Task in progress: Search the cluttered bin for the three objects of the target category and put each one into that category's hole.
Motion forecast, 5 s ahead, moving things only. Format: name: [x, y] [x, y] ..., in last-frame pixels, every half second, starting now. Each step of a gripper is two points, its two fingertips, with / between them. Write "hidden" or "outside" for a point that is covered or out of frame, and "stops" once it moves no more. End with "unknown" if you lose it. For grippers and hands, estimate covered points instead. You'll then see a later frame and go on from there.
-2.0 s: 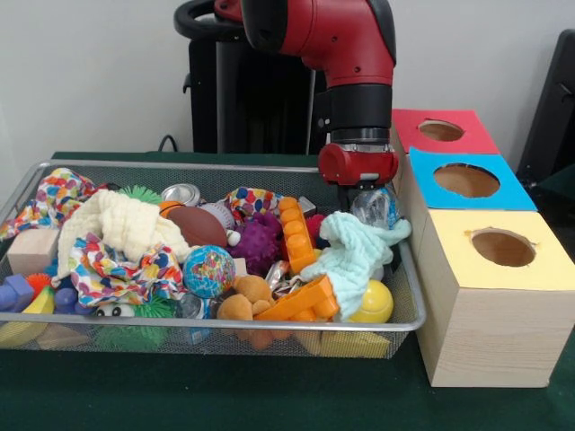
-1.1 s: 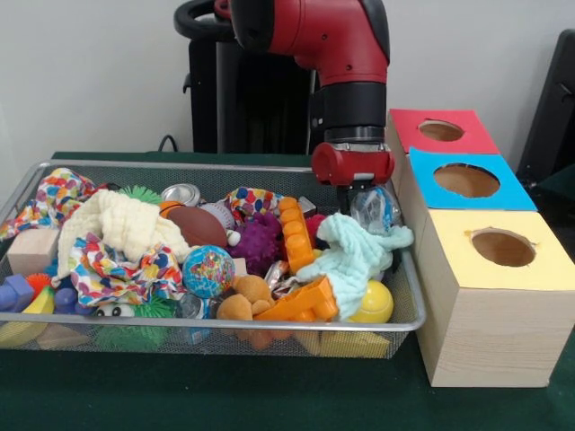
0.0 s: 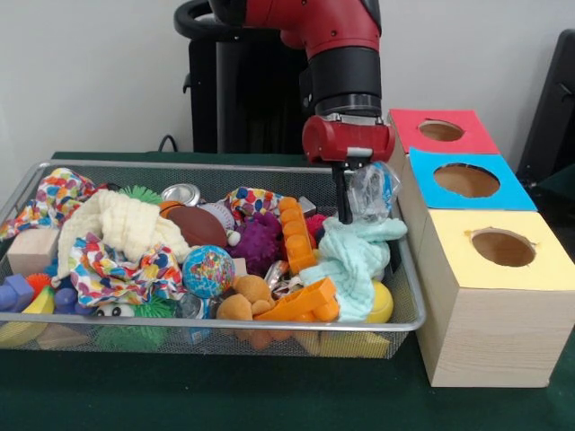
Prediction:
crushed clear plastic bottle: [372, 191] [362, 172] [368, 164] [389, 149] [421, 133] [446, 135] [447, 139] [449, 141] [454, 142] [461, 145] [464, 146]
gripper: [362, 219]/[351, 219] [353, 198]/[341, 198] [353, 189]/[341, 190] [378, 177]/[366, 178] [403, 160]/[392, 161] [430, 156]/[420, 158] [431, 160]/[422, 162] [433, 161]/[423, 163] [438, 162]/[428, 163] [443, 163]/[433, 165] [445, 165]/[435, 166]

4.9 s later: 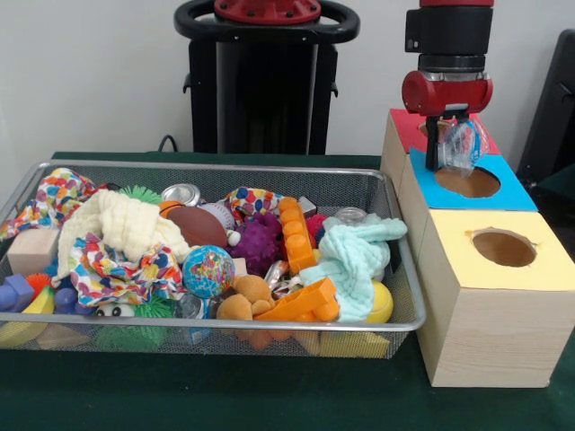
gripper: [445, 165]/[435, 166] [446, 166]/[436, 167] [446, 166]/[436, 167] [445, 167]/[435, 168] [445, 167]/[435, 168] [453, 169]/[429, 170] [453, 169]/[429, 170] [449, 166]/[424, 167] [384, 158]/[354, 156] [310, 142]/[277, 140] [268, 153]/[234, 150]

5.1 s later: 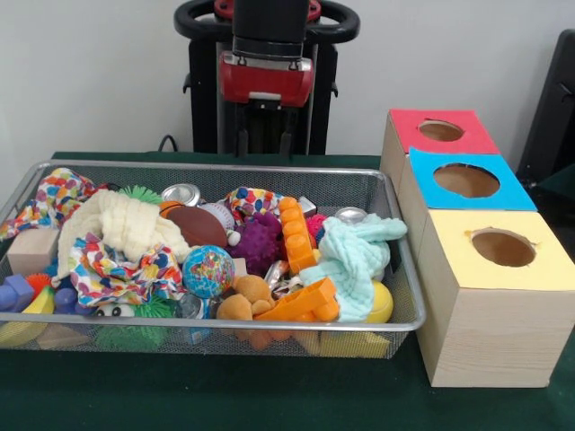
gripper: [275, 158]/[242, 156] [304, 159]/[271, 158] [318, 158]/[282, 157] [308, 161]/[269, 158] [292, 169]/[251, 164] [267, 187]/[226, 181] [231, 201]/[191, 195] [211, 212]/[172, 206] [197, 228]/[159, 224] [206, 235]/[169, 233] [232, 246]/[195, 247]

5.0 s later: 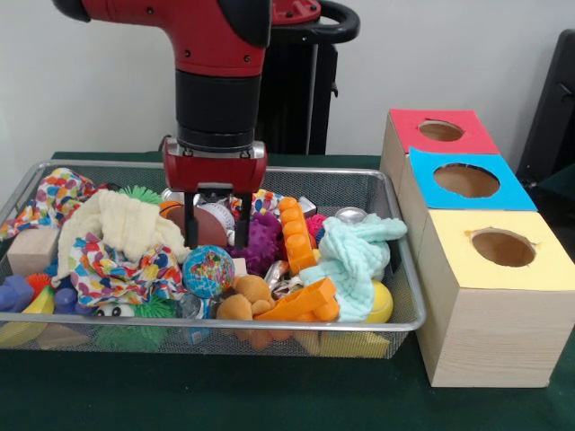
blue globe ball: [208, 271] [208, 271] [208, 271] [208, 271] [208, 271] [206, 272] [199, 273] [196, 273] [194, 274] [193, 275] [189, 272]
colourful polka-dot cloth: [124, 274] [124, 274] [124, 274] [124, 274] [124, 274] [122, 274] [118, 275] [115, 276] stops
gripper: [229, 245]/[192, 246] [251, 252]/[215, 254] [269, 249]/[234, 251] [263, 249]/[229, 251] [225, 247]/[190, 247] [216, 254]/[182, 254] [215, 261]/[181, 262] [214, 263]/[180, 264] [207, 265]/[187, 265] [200, 267]/[189, 267] [199, 266]/[187, 267]

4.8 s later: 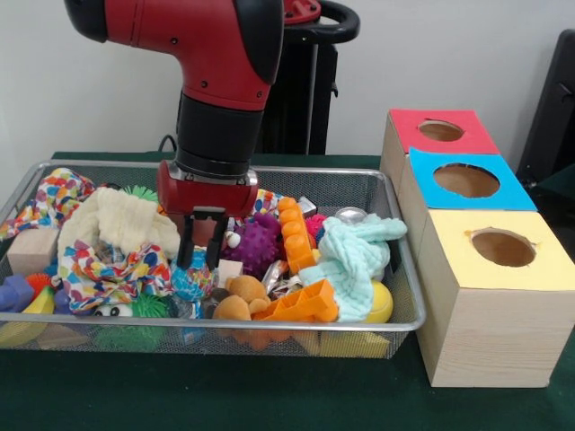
blue globe ball: [193, 275] [183, 268] [183, 257] [202, 232] [236, 206] [288, 192] [323, 182] [334, 188] [347, 199] [353, 203] [353, 203]
gripper: [200, 267]/[189, 267] [188, 265]/[176, 265] [185, 249]/[173, 249] [206, 225]/[194, 225] [232, 189]/[219, 189] [288, 181]/[277, 182] [332, 172]/[321, 174] [346, 155]/[328, 159] [354, 150]/[324, 157] [348, 152]/[320, 158] [332, 156]/[303, 160]

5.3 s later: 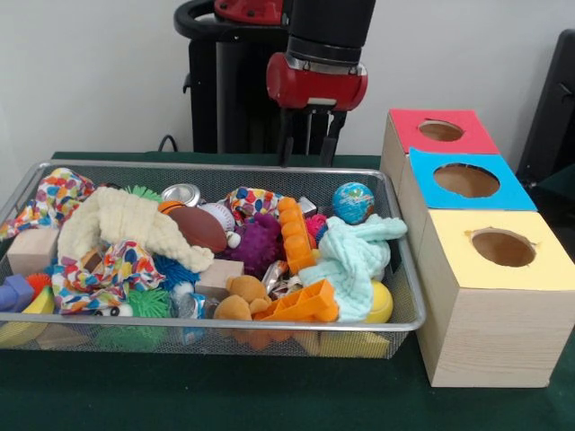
gripper: [318, 163]/[287, 163] [289, 178]/[255, 174] [252, 203]/[217, 200] [232, 216]/[198, 213] [211, 223]/[176, 219] [202, 240]/[166, 235] [198, 254]/[164, 252] [211, 266]/[176, 265] [233, 271]/[200, 272] [235, 275]/[203, 275] [222, 275]/[189, 274]

